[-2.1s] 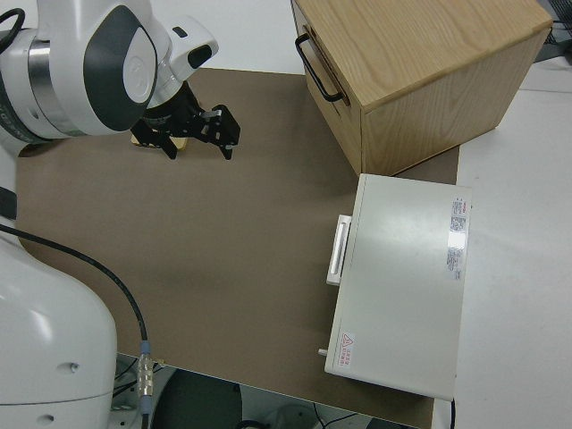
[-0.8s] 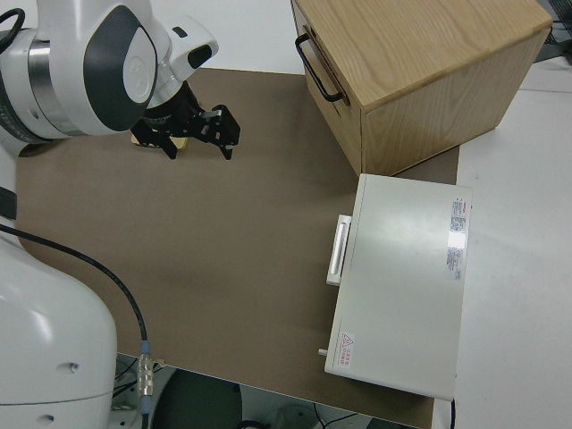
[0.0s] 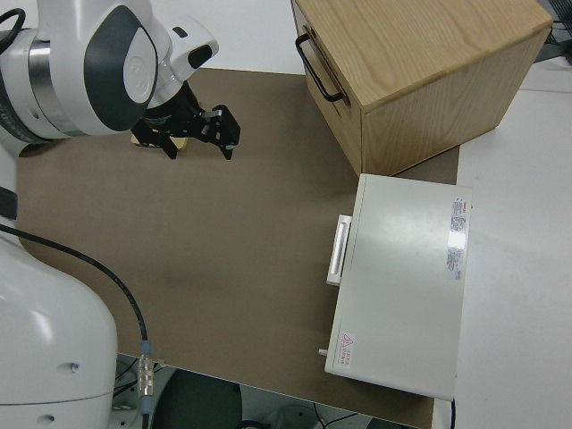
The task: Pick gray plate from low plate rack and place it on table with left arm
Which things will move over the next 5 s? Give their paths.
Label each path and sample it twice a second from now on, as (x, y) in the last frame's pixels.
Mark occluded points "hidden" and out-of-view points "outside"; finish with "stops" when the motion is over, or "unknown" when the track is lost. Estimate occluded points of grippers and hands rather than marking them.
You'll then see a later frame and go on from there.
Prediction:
gray plate: hidden hidden hidden hidden hidden hidden (10, 219) (15, 224) (20, 230) (26, 234) (32, 234)

